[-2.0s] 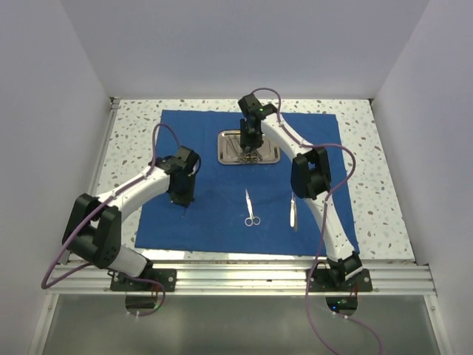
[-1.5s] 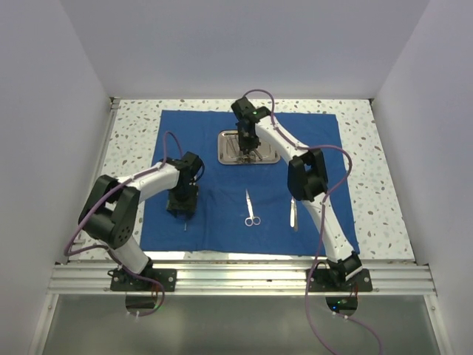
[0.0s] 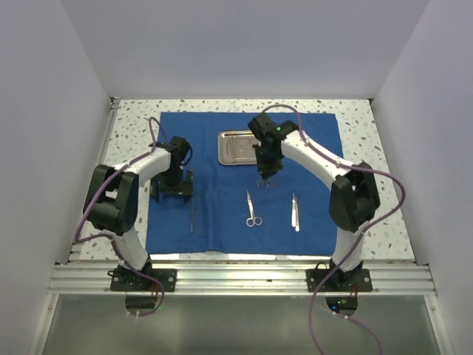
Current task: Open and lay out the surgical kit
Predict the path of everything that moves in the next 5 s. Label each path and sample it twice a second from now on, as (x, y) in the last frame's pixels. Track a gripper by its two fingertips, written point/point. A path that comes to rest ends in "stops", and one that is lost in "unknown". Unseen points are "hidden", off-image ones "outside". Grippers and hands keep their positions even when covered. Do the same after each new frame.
ring-handled steel forceps: (264, 177) (253, 197) (245, 211) stops
steel scissors: (266, 177) (263, 198) (262, 212) stops
broad steel tweezers: (231, 146) (231, 146) (231, 146) (231, 146) (231, 147) (229, 148) (227, 148) (226, 147) (226, 148) (219, 151) (189, 197)
fine steel tweezers: (235, 146) (235, 146) (235, 146) (235, 146) (234, 147) (231, 148) (242, 146) (255, 144) stops
robot's left gripper: (160, 201)/(185, 202) (151, 203)/(176, 202) (153, 156)/(179, 153) (212, 141)/(234, 138) (227, 147)/(236, 147) (228, 147)/(228, 147) (229, 135)/(242, 134) (224, 137)/(245, 136) (227, 144)/(231, 144) (226, 146)/(226, 146) (192, 189)/(192, 189)
robot's right gripper: (264, 177)/(264, 177) (260, 215)/(260, 215) (251, 194)/(273, 189) (265, 182)/(288, 179) (270, 184)/(292, 182) (271, 186)/(292, 183) (271, 186)/(292, 184) (269, 186)/(291, 183) (270, 186)/(291, 184) (264, 179)/(286, 177) (252, 155)/(271, 159)

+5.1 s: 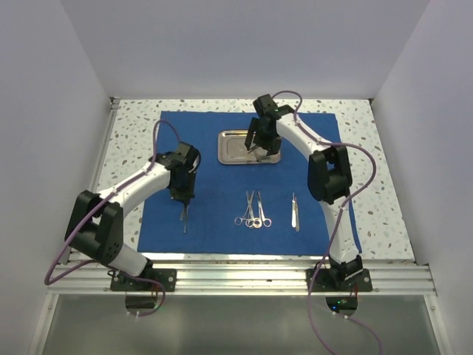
broad steel tweezers: (183, 206) (177, 217) stops
fine steel tweezers: (258, 144) (259, 144) (261, 145) (261, 148) hidden (206, 201) (189, 212) (194, 216) stops
robot's left gripper: (188, 202)/(188, 202) (172, 209)/(197, 210) (170, 206)/(196, 206) (169, 199)/(194, 199) (161, 145)/(188, 140) (141, 126)/(167, 118) (139, 115)/(165, 106) (140, 115)/(166, 106) (145, 133)/(170, 125) (145, 136)/(170, 129) (144, 136)/(169, 129)
robot's right gripper: (249, 149)/(267, 154) (253, 130)/(267, 136) (257, 141)/(268, 146) (265, 145)/(265, 145) (227, 144)/(227, 144) (208, 200)/(208, 200) (189, 210)/(190, 211) (184, 177)/(207, 181) (241, 133)/(261, 134) (253, 160)/(269, 158) (255, 160)/(263, 160)

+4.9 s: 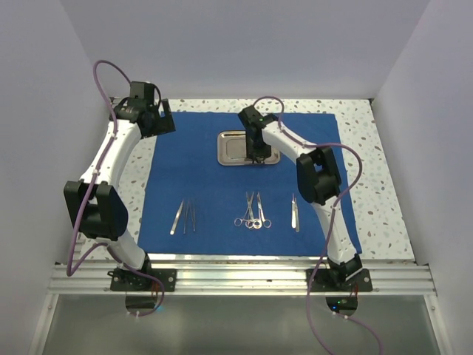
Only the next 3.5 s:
steel scalpel handle: (256, 151) (261, 152) (264, 152) (288, 179) (298, 199) (298, 208) (297, 214) (297, 214)
robot's left gripper: (144, 136)/(170, 130) (143, 135)/(168, 129) (145, 144)/(171, 137) (148, 154)/(173, 146) (151, 155)/(177, 146) (147, 161)/(173, 151) (144, 154)/(171, 145) (144, 143)/(172, 136)
robot's right gripper: (255, 159)/(264, 158) (261, 160)/(261, 160) (263, 160)/(263, 160) (288, 175)/(288, 175) (301, 220)/(301, 220) (289, 213)/(312, 218) (299, 170)/(322, 173) (321, 159)/(347, 161)

